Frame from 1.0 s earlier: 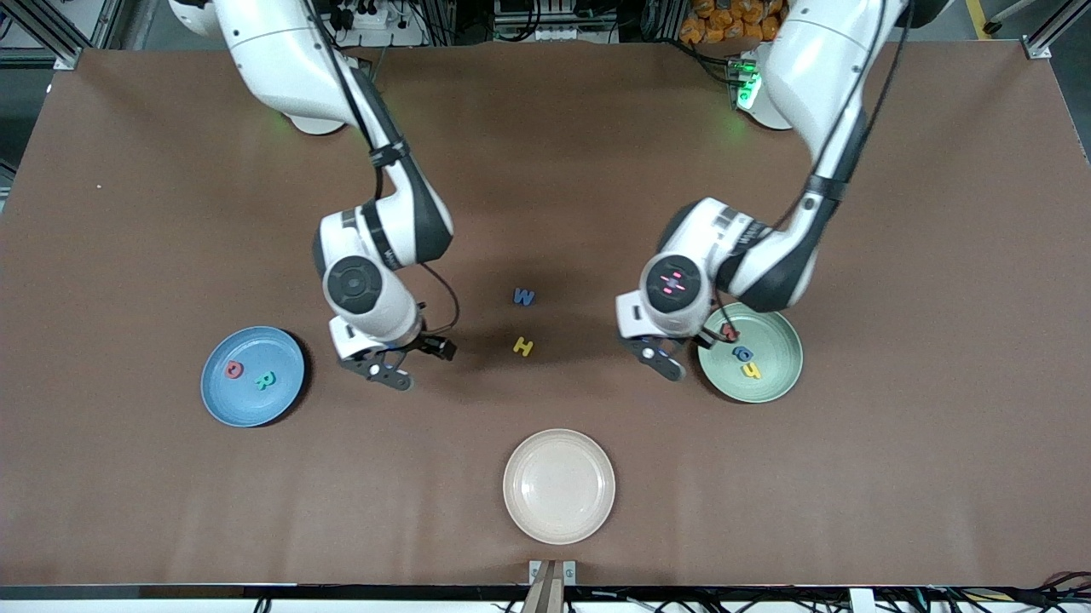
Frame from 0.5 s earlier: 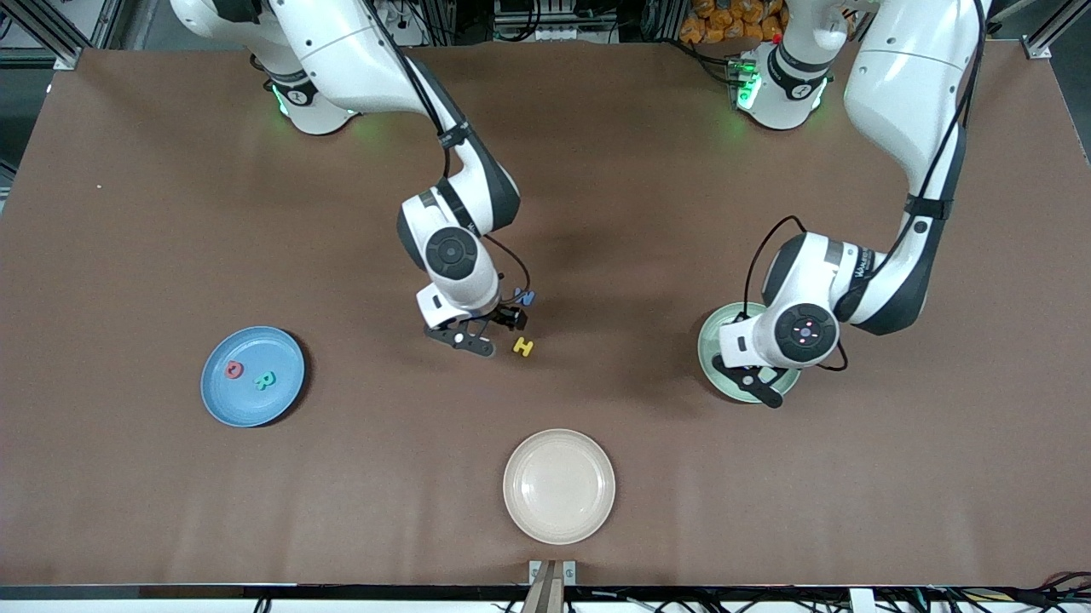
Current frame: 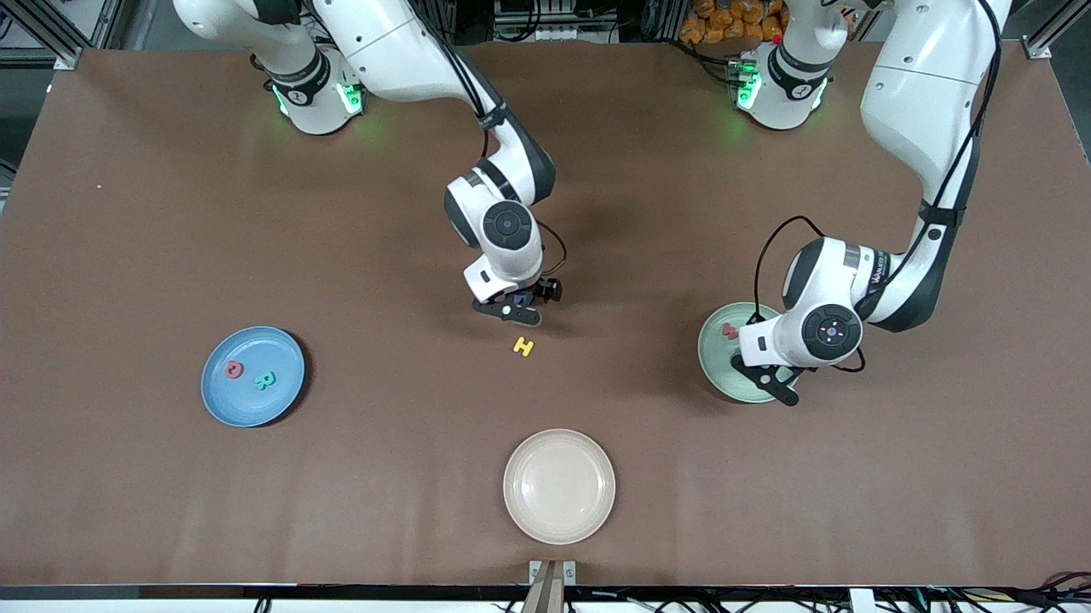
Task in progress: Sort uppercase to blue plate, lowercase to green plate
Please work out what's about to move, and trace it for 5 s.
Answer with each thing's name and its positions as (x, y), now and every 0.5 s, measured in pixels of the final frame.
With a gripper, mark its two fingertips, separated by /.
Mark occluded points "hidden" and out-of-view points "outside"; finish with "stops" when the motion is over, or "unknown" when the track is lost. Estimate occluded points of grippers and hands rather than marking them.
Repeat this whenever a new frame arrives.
blue letter W: hidden hidden hidden hidden (459, 346) (408, 359) (334, 378) (261, 397) stops
robot's left gripper: (762, 338)/(784, 352) (752, 336)/(795, 360) (759, 343)/(809, 358) (778, 338)/(831, 352) (785, 330)/(840, 341) (788, 329)/(844, 340) (801, 334)/(858, 344) (834, 351)/(894, 355) (892, 313)/(960, 307) (910, 260)/(983, 254) (906, 263)/(978, 257)
robot's right gripper: (503, 287)/(544, 297) (506, 287)/(547, 296) (507, 290)/(544, 298) (520, 293)/(538, 297) (491, 319)/(510, 324) (368, 373)/(388, 377) (266, 384)/(287, 386) (233, 378)/(266, 378) (300, 378)/(347, 383) (411, 349)/(454, 363) (466, 342)/(507, 359)

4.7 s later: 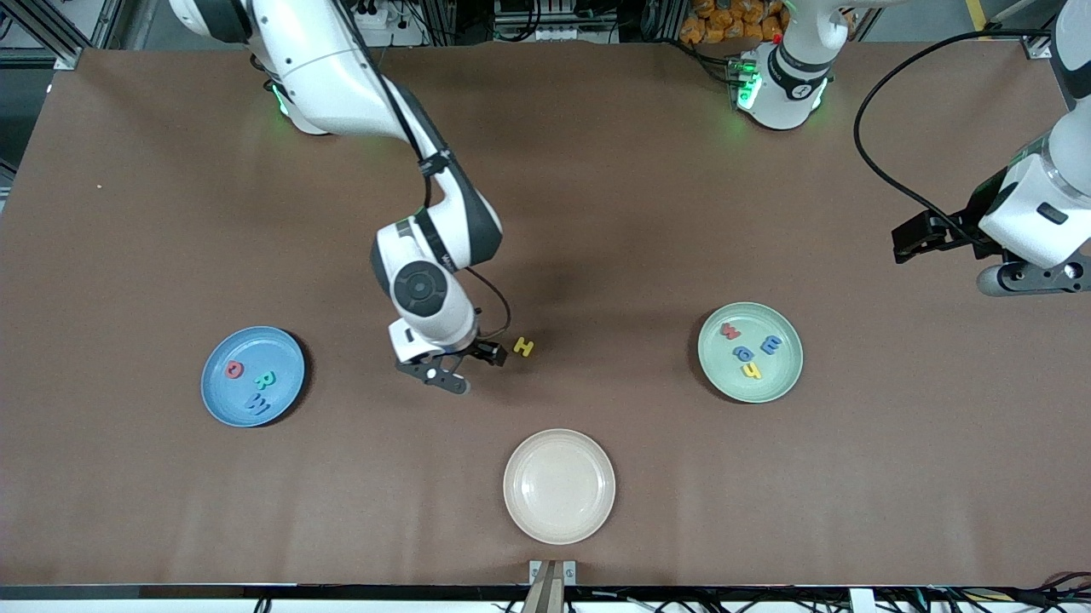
yellow letter H: (523, 347) (523, 347) (523, 347) (523, 347) (523, 348) (511, 357) (469, 377) (380, 407) hidden hidden (235, 383)
robot's left gripper: (900, 258)/(972, 253) (904, 268)/(977, 262) (899, 277)/(971, 272) (900, 279)/(972, 274) (899, 282)/(971, 277) (888, 284)/(959, 280) (924, 286)/(996, 284) (923, 286)/(995, 284) (921, 286)/(993, 284) (909, 270)/(980, 270) (927, 212)/(1006, 212)
robot's right gripper: (448, 342)/(489, 358) (478, 344)/(518, 361) (498, 335)/(536, 355) (506, 333)/(542, 354) (513, 337)/(539, 352) (522, 343)/(535, 351) (465, 370)/(479, 377) (373, 395)/(390, 401) (286, 396)/(304, 399) (215, 380)/(232, 379) (238, 366)/(262, 364)

